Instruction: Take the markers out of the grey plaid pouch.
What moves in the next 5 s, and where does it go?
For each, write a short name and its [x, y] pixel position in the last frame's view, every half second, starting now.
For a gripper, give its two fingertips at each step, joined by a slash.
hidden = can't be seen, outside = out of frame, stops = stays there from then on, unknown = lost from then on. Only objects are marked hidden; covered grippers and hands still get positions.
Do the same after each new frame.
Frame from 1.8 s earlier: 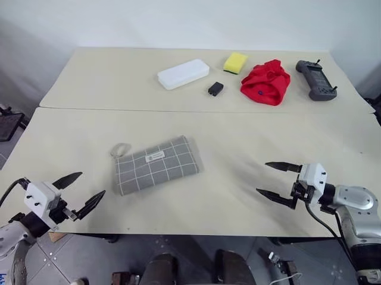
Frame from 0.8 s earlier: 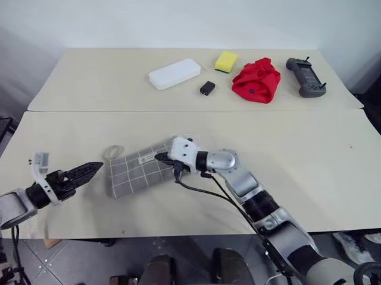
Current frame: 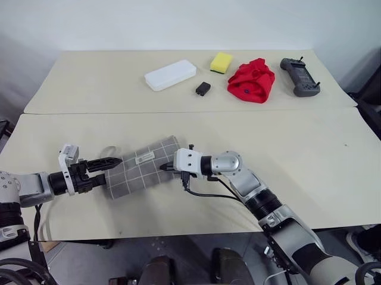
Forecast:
grey plaid pouch: [145, 167] [146, 166] [169, 154] [192, 143] [223, 142] [216, 148] [211, 152] [209, 152] [207, 150] [207, 145] [208, 145]
left gripper: [123, 160]/[118, 178] [126, 167]/[124, 169] [147, 157]/[147, 159] [167, 146]/[169, 148] [195, 145]/[199, 148] [199, 153]/[201, 152] [201, 157]/[202, 154] [199, 155]/[201, 153] [196, 151]/[197, 149] [193, 146]/[194, 148] [192, 145]/[194, 149]
right gripper: [160, 167]/[160, 168] [166, 165]/[166, 166] [198, 139]/[198, 142] [230, 114]/[230, 117] [226, 123]/[226, 125] [212, 152]/[213, 154] [197, 164]/[198, 166] [191, 166]/[192, 168] [191, 168]/[192, 170] [193, 153]/[195, 168] [187, 142]/[189, 165]

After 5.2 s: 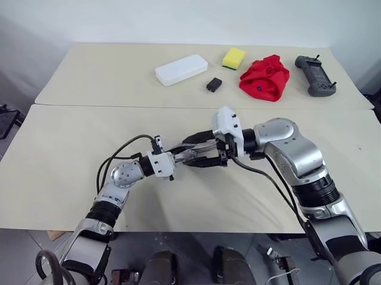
grey plaid pouch: [208, 146] [210, 144] [215, 141] [211, 147] [207, 151] [212, 152] [227, 159] [243, 166] [242, 168] [240, 169] [238, 168]
left gripper: [192, 146]/[195, 150] [192, 146]/[195, 150] [194, 148]/[198, 151] [188, 154]/[191, 155] [183, 156]/[185, 157] [186, 157]/[189, 158] [198, 162]/[201, 164] [211, 168]/[214, 170] stops
right gripper: [182, 141]/[183, 163] [183, 151]/[184, 154] [207, 116]/[207, 118] [235, 109]/[235, 110] [267, 121]/[266, 124] [285, 138]/[282, 144] [264, 142]/[263, 146] [243, 147]/[244, 149] [239, 155]/[240, 160] [230, 163]/[232, 171] [217, 168]/[219, 179]

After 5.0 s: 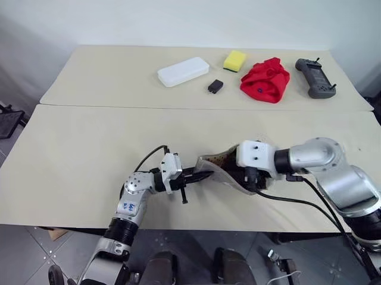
grey plaid pouch: [238, 168] [236, 167] [234, 165] [232, 162] [234, 162] [237, 161] [241, 161] [240, 157] [241, 160] [241, 163] [237, 164]
green highlighter: hidden hidden hidden [246, 153] [287, 129] [320, 174] [316, 176] [317, 176] [317, 177] [316, 177] hidden
left gripper: [211, 169]/[214, 172] [209, 168]/[212, 171] [207, 166]/[210, 169] [205, 165]/[208, 167] [205, 166]/[208, 168] [207, 169]/[210, 171] [210, 166]/[213, 167] [211, 162]/[214, 163] [213, 164]/[215, 166] stops
right gripper: [217, 168]/[219, 179] [218, 165]/[220, 176] [219, 162]/[221, 174] [233, 145]/[233, 155] [273, 114]/[268, 118] [318, 147]/[305, 154] [337, 104]/[321, 118] [257, 146]/[258, 148] [233, 156]/[235, 160] [223, 160]/[225, 169] [215, 163]/[217, 173]

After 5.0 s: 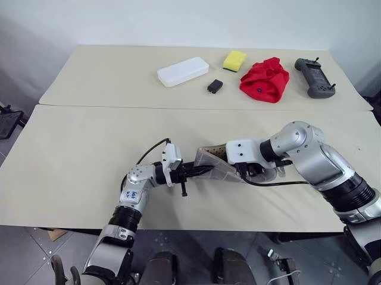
grey plaid pouch: [237, 164] [233, 167] [232, 167] [231, 163] [232, 164] [220, 160] [220, 157] [178, 138] [134, 149] [112, 156] [111, 157]
green highlighter: hidden hidden hidden [313, 178] [313, 178] [317, 179] [318, 179] [313, 177] [311, 178] [306, 177] [305, 177]
red and black marker: hidden hidden hidden [229, 163] [232, 147] [293, 149] [301, 182] [288, 183] [285, 183] [282, 182] [282, 182]
left gripper: [212, 165]/[215, 167] [211, 167]/[214, 169] [207, 168]/[210, 170] [205, 166]/[208, 169] [204, 166]/[207, 169] [193, 166]/[196, 168] [192, 164]/[195, 166] [157, 146]/[160, 147] [113, 158]/[116, 159] [80, 171]/[88, 182] [64, 168]/[83, 194]
right gripper: [215, 163]/[217, 173] [211, 166]/[213, 174] [213, 167]/[214, 172] [221, 157]/[221, 163] [228, 141]/[226, 150] [290, 142]/[288, 146] [298, 171]/[292, 177] [282, 138]/[273, 160] [258, 144]/[250, 170] [255, 151]/[251, 180] [266, 158]/[263, 188]

